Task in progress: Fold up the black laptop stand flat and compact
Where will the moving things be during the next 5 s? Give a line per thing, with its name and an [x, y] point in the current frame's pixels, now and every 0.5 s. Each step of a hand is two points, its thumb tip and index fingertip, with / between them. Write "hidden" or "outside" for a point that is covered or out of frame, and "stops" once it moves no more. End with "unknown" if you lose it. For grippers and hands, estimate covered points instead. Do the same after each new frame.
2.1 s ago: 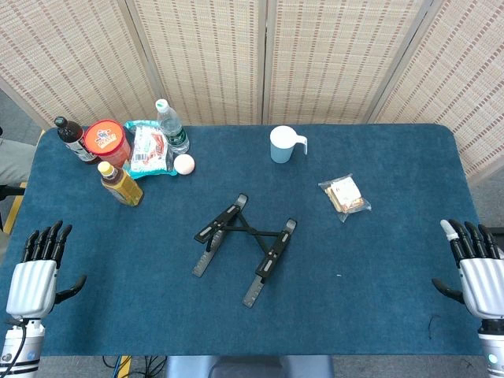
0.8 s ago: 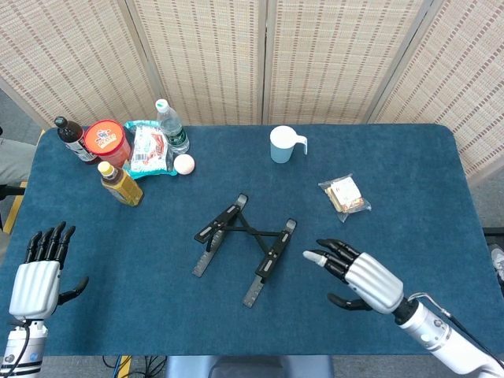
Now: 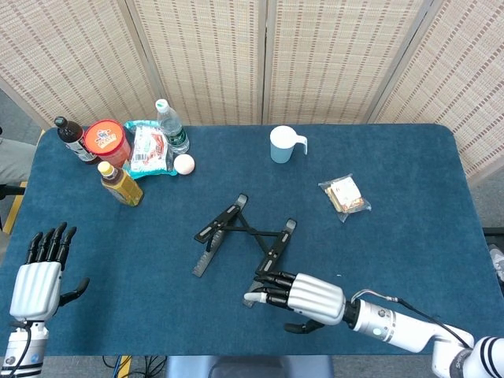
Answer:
black laptop stand: [246, 244] [246, 244] [246, 244] [246, 244] [246, 242] [247, 236] [253, 225] stops
left robot hand: [88, 279]/[76, 228] [86, 280]/[72, 228] [86, 280]/[73, 229] [85, 280]/[71, 229] [83, 280]/[69, 229] [84, 280]/[71, 229] [85, 280]/[72, 229] [85, 281]/[71, 231] [82, 283]/[69, 232] stops
right robot hand: [285, 327]/[245, 296] [269, 341]/[225, 315] [265, 334]/[224, 307] [258, 319]/[222, 290] [254, 293]/[224, 260] [266, 260]/[244, 220] [282, 247]/[264, 203] [282, 266]/[257, 227] [285, 269]/[259, 234] [283, 267]/[258, 233] [266, 264]/[240, 228]

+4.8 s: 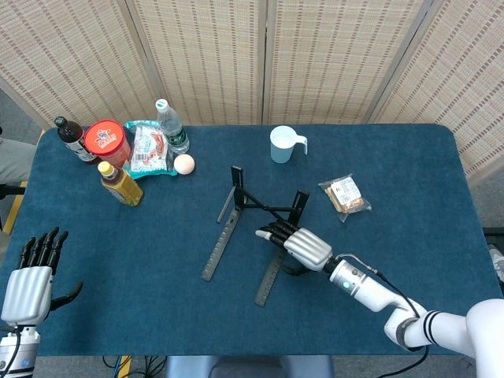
left robot hand: [82, 283]/[67, 232] [80, 284]/[65, 233] [80, 287]/[65, 236] [80, 289]/[65, 238] [77, 290]/[62, 238] [76, 290]/[60, 239] [77, 289]/[63, 238] [82, 284]/[68, 233] [86, 280]/[74, 229] [88, 280]/[77, 229] [87, 276]/[76, 224]
right robot hand: [281, 265]/[256, 232] [244, 262]/[216, 222] [216, 258]/[188, 212] [214, 251]/[191, 209] [218, 245]/[199, 204] [220, 243]/[203, 201] [217, 251]/[192, 205] [263, 246]/[244, 190] [300, 242]/[290, 179] [298, 246]/[291, 182] [295, 266]/[280, 200]

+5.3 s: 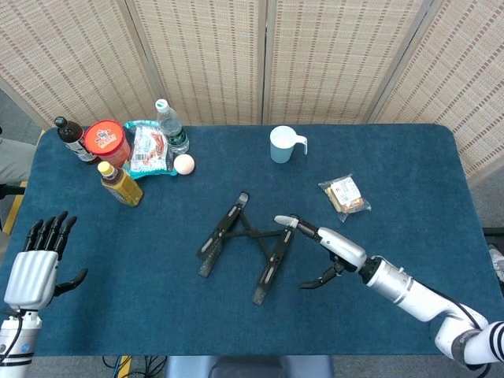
black laptop stand: [247, 245] [248, 247] [248, 247] [248, 247] [243, 246] [228, 241] [224, 241] stops
left robot hand: [86, 269]/[76, 217] [120, 250]/[124, 200] [144, 245]/[155, 197] [148, 249]/[158, 200] [141, 252]/[151, 203] [139, 249]/[149, 200] [151, 239]/[165, 195] [167, 241]/[182, 198] [175, 248]/[188, 205] [181, 252]/[193, 209] [186, 253]/[196, 209]
right robot hand: [299, 286]/[275, 219] [313, 266]/[285, 211] [314, 252]/[283, 207] [302, 246]/[271, 208] [287, 238]/[256, 203] [269, 228]/[240, 193] [268, 227]/[239, 189] [270, 230]/[240, 189] [268, 231]/[239, 193] [264, 231]/[239, 198] [260, 232]/[235, 200]

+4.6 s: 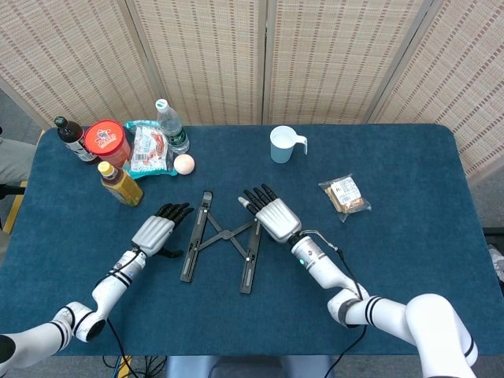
black laptop stand: [224, 241] [224, 241] [221, 246] [219, 249] [216, 251] stops
left robot hand: [183, 252]/[194, 209] [187, 254]/[197, 209] [187, 255]/[199, 211] [189, 257]/[202, 212] [192, 257]/[206, 213] [188, 253]/[199, 209] [164, 247]/[170, 201] [151, 245]/[154, 198] [148, 244]/[148, 197] stops
right robot hand: [263, 232]/[239, 198] [259, 232]/[234, 200] [254, 234]/[227, 200] [247, 236]/[218, 201] [239, 238]/[209, 203] [236, 241]/[203, 209] [242, 257]/[200, 233] [246, 276]/[196, 263] [240, 275]/[191, 267] [234, 272]/[187, 267] [231, 270]/[186, 265]

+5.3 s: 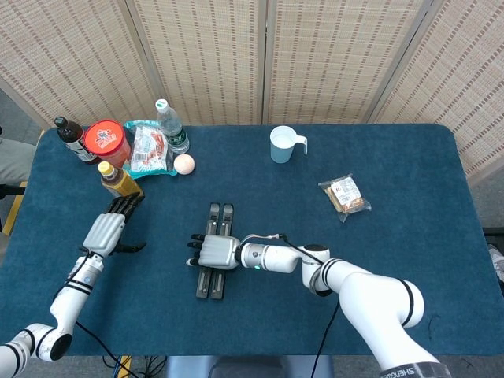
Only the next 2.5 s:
left robot hand: [146, 243]/[144, 196] [147, 243]/[146, 195] [148, 240]/[148, 192] [129, 244]/[128, 195] [90, 258]/[80, 207] [90, 269]/[79, 218]
right robot hand: [227, 269]/[187, 263] [225, 268]/[189, 263] [233, 259]/[191, 245] [303, 225]/[278, 189] [379, 238]/[370, 192] [414, 258]/[417, 210]

